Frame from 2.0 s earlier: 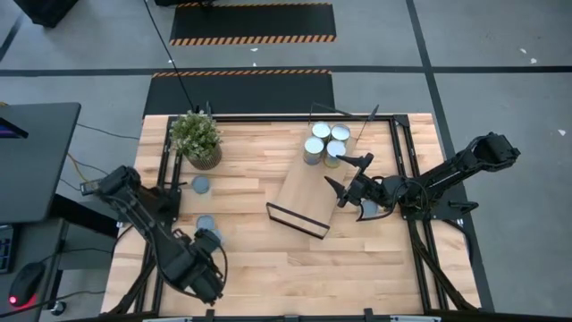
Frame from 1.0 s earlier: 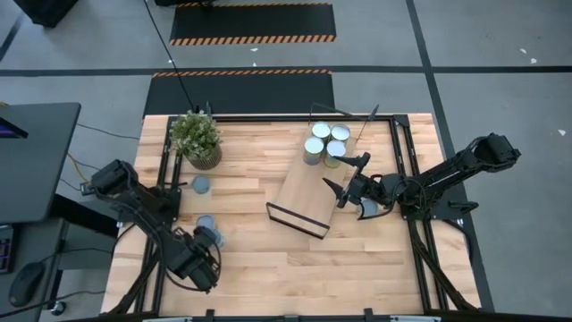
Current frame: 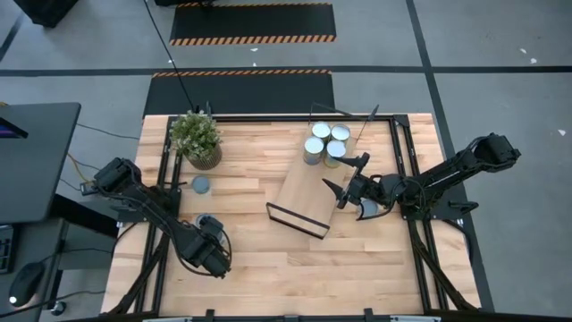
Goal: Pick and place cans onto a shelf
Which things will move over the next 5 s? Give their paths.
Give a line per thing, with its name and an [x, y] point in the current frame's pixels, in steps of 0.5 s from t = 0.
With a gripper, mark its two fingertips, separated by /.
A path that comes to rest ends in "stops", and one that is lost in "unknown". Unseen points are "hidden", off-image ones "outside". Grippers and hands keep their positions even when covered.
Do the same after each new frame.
small blue can: [216, 238] [218, 238] [224, 233] stops
robot's left gripper: [197, 237]/[212, 249] [202, 240]/[216, 252] [224, 253]/[234, 269] [225, 253]/[236, 268] [226, 249]/[239, 266] [210, 254]/[223, 273] [200, 230]/[217, 246] [211, 225]/[226, 241] [214, 243]/[228, 259] [207, 234]/[220, 253] [215, 227]/[228, 246]

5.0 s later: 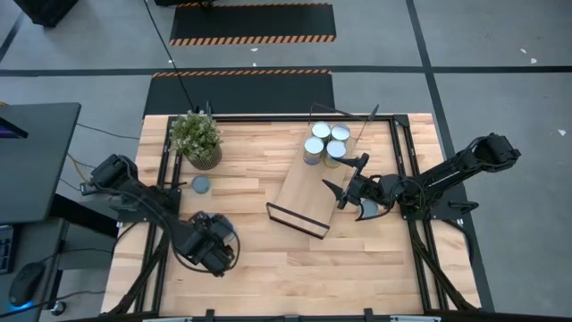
robot's left gripper: [215, 227]/[228, 246] [219, 224]/[232, 242] [219, 221]/[230, 233] [236, 180]/[250, 190] [276, 163]/[288, 174] [291, 167]/[300, 180] [296, 166]/[303, 180] [297, 165]/[306, 180] [297, 163]/[306, 179] [297, 160]/[305, 181] [300, 165]/[302, 188]
robot's right gripper: [322, 180]/[332, 159] [322, 180]/[332, 159] [322, 181]/[331, 160] [320, 190]/[326, 169] [324, 196]/[329, 174] stops

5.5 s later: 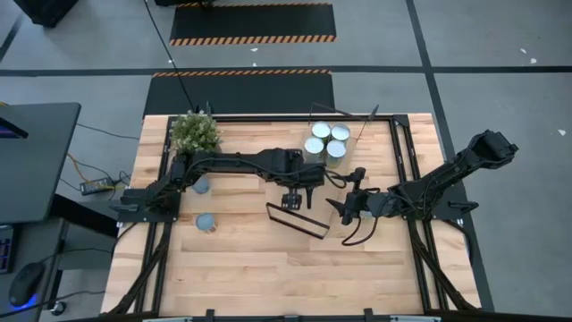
robot's left gripper: [297, 169]/[296, 193] [294, 167]/[294, 190] [294, 174]/[290, 193] [297, 181]/[295, 192] [299, 178]/[297, 187] [298, 175]/[297, 185] [303, 171]/[301, 180] [288, 180]/[287, 190] [266, 189]/[266, 200] [234, 205]/[237, 215] [198, 218]/[210, 236]

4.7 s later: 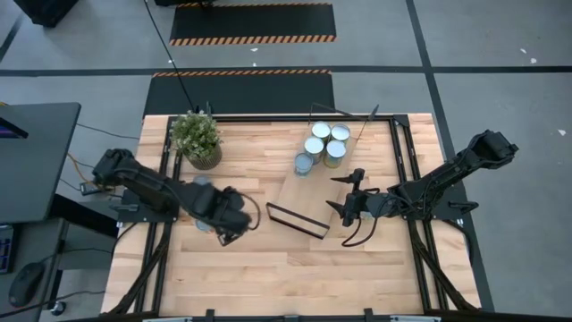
small blue can: [206, 223] [206, 223] [206, 223] [211, 219] [220, 213] hidden hidden hidden hidden hidden hidden
robot's left gripper: [220, 211]/[226, 222] [191, 217]/[203, 234] [193, 225]/[207, 238] [204, 219]/[218, 231] [217, 211]/[228, 223] [248, 173]/[259, 185] [282, 169]/[293, 182] [286, 176]/[299, 186] [292, 181]/[304, 193] stops
robot's right gripper: [326, 201]/[331, 179] [326, 202]/[330, 180] [326, 202]/[330, 180] [325, 202]/[330, 180] [325, 202]/[330, 180] [334, 199]/[338, 177] [344, 194]/[350, 171] stops

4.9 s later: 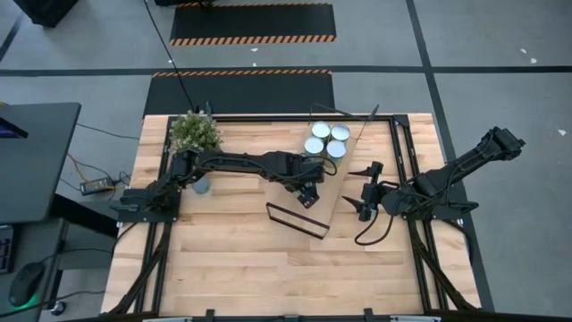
robot's left gripper: [295, 180]/[306, 193] [293, 178]/[304, 191] [290, 175]/[303, 191] [296, 169]/[306, 189] [279, 170]/[286, 192] [286, 161]/[294, 184] [282, 158]/[291, 182] [273, 156]/[282, 180] [268, 164]/[277, 188] [255, 160]/[264, 182] [255, 162]/[264, 184]
robot's right gripper: [343, 196]/[348, 174] [343, 196]/[348, 174] [343, 197]/[348, 175] [343, 197]/[348, 175] [343, 205]/[345, 182] [342, 207]/[344, 184] [338, 212]/[341, 189] [347, 208]/[352, 188] [357, 214]/[362, 194] [358, 214]/[373, 201] [362, 219]/[373, 208]

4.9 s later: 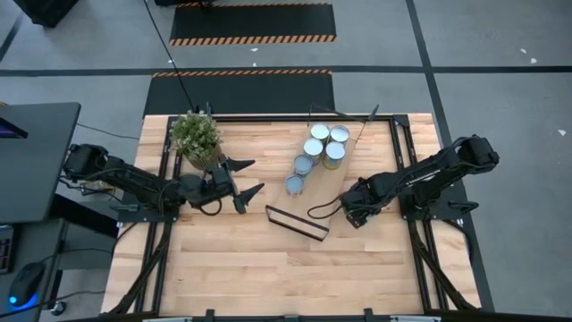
small blue can: [367, 209] hidden hidden hidden hidden hidden hidden hidden hidden hidden [319, 192]
robot's right gripper: [361, 219]/[375, 207] [366, 216]/[372, 201] [373, 197]/[374, 179] [369, 211]/[361, 194] [334, 207]/[322, 195] [326, 206]/[312, 196] [328, 201]/[313, 192] [334, 196]/[320, 187] [334, 200]/[320, 192] [333, 201]/[317, 187] [328, 198]/[311, 185]

